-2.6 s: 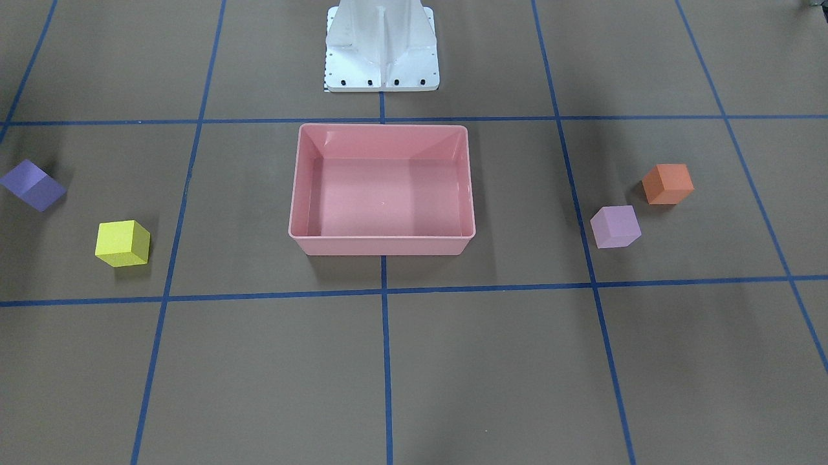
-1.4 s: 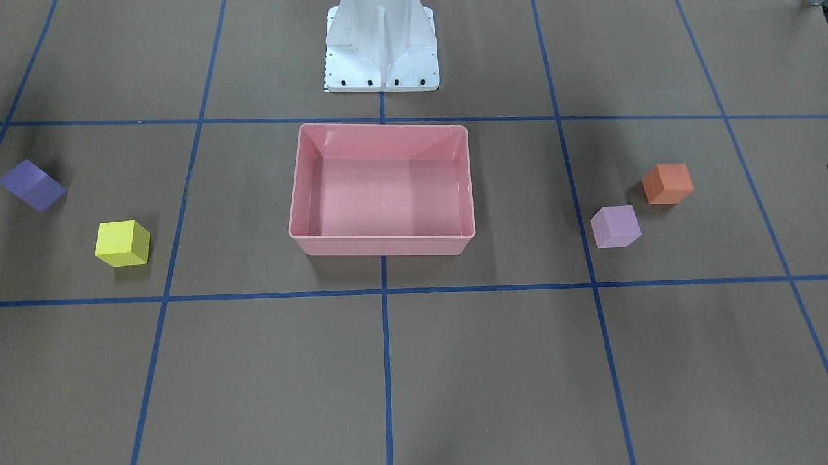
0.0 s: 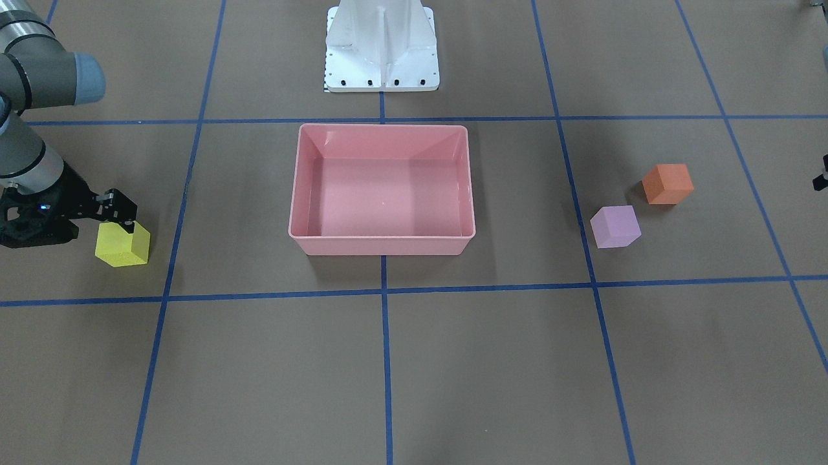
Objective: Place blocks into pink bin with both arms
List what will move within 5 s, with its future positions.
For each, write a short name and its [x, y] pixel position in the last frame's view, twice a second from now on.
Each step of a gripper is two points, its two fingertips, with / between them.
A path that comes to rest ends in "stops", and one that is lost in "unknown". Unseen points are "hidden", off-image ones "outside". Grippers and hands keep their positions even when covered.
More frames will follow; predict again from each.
yellow block: [123, 243] [129, 246] [134, 249] [163, 247] [245, 236] [304, 228] [328, 223] [352, 217] [360, 216] stops
light pink block: [616, 226] [616, 226] [616, 226] [616, 226] [616, 226] [616, 226] [616, 226] [616, 226] [616, 226] [616, 226] [600, 212]
robot's left gripper: outside/[817, 186] outside/[813, 187] outside/[811, 187] outside/[811, 187] outside/[811, 189] outside/[807, 192] outside/[800, 195] [798, 222]/[751, 209] [707, 233]/[664, 229] [648, 232]/[607, 231] [629, 231]/[590, 231]
robot's right gripper: [131, 231]/[79, 235] [141, 233]/[90, 237] [146, 238]/[100, 242] [178, 249]/[145, 253] [268, 240]/[237, 242] [335, 213]/[305, 212] [360, 201]/[315, 199] [342, 212]/[294, 209] [245, 246]/[190, 248] [149, 259]/[88, 267] [133, 257]/[72, 265]

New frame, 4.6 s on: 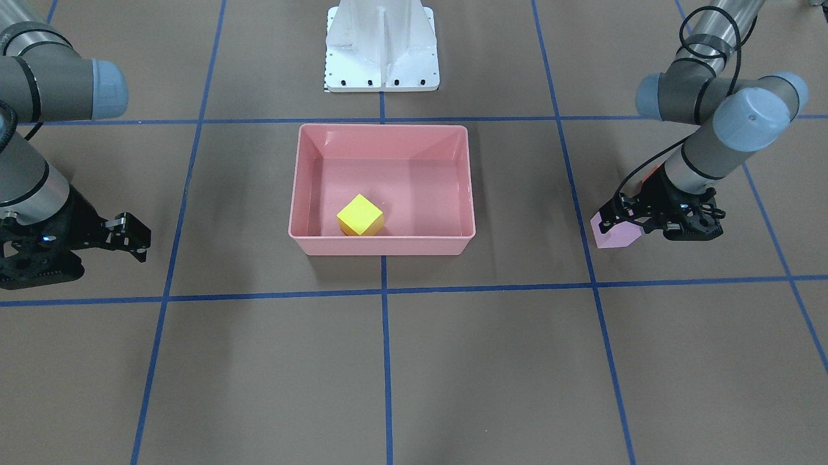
light pink block: [616, 226] [597, 209] [578, 192] [543, 180] [471, 183] [399, 186] stops
dark purple block: hidden hidden hidden [34, 185] [34, 185] [34, 185] [34, 185] [34, 185] [34, 185] [36, 186] [54, 191]
robot's left gripper: [643, 231]/[602, 230] [628, 231]/[589, 232] [608, 214]/[582, 214] [547, 176]/[519, 176] [442, 156]/[414, 156] [451, 159]/[404, 158] [575, 172]/[526, 163] [687, 190]/[635, 175] [702, 189]/[650, 174] stops
robot's right gripper: [142, 258]/[82, 267] [132, 257]/[72, 265] [118, 255]/[58, 263] [67, 241]/[5, 251] [38, 207]/outside [15, 186]/outside outside [4, 188]/outside [32, 194]/outside [45, 194]/[11, 177] [58, 196]/[34, 186]

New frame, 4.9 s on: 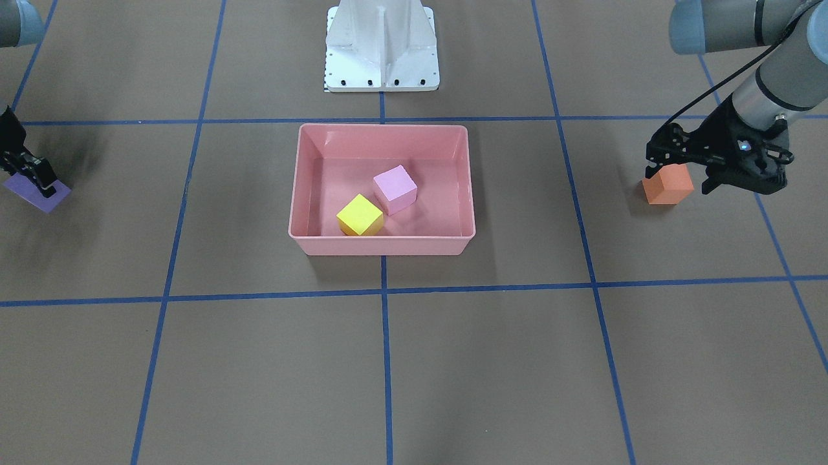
dark purple block: [38, 187] [98, 201] [192, 198] [264, 186] [306, 176] [331, 169] stops
robot's left gripper: [700, 190]/[649, 175] [699, 191]/[648, 176] [699, 193]/[647, 179] [699, 197]/[648, 183] [703, 200]/[652, 187] [729, 190]/[678, 178] [758, 164]/[709, 167] [749, 167]/[705, 172] [710, 172]/[668, 175] [696, 174]/[654, 176] [692, 188]/[653, 186]
robot's right gripper: [50, 196]/[25, 184] [103, 202]/[80, 196] [202, 211]/[174, 207] [323, 177]/[292, 172] [352, 159]/[310, 150] [336, 155]/[286, 148] [263, 182]/[204, 179] [164, 198]/[97, 201] [99, 199]/[28, 207] [93, 199]/[22, 207] [92, 200]/[21, 207]

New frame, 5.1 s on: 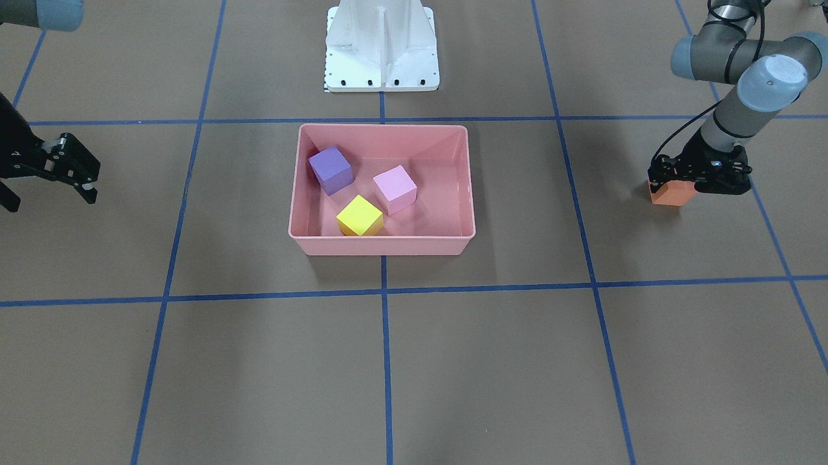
orange block: [673, 186] [652, 177] [607, 169] [536, 165] [497, 169] [458, 173] [432, 176] stops
robot's left gripper: [691, 192]/[652, 189] [667, 188]/[640, 184] [625, 179]/[596, 175] [527, 164]/[495, 163] [455, 161]/[424, 161] [459, 158]/[414, 158] [502, 164]/[456, 162] [625, 174]/[576, 165] [764, 183]/[708, 168] outside outside
robot's right gripper: [92, 200]/[21, 207] [91, 200]/[20, 207] [84, 200]/[13, 206] [58, 199]/outside [46, 199]/outside [41, 200]/outside [1, 198]/outside outside outside stops

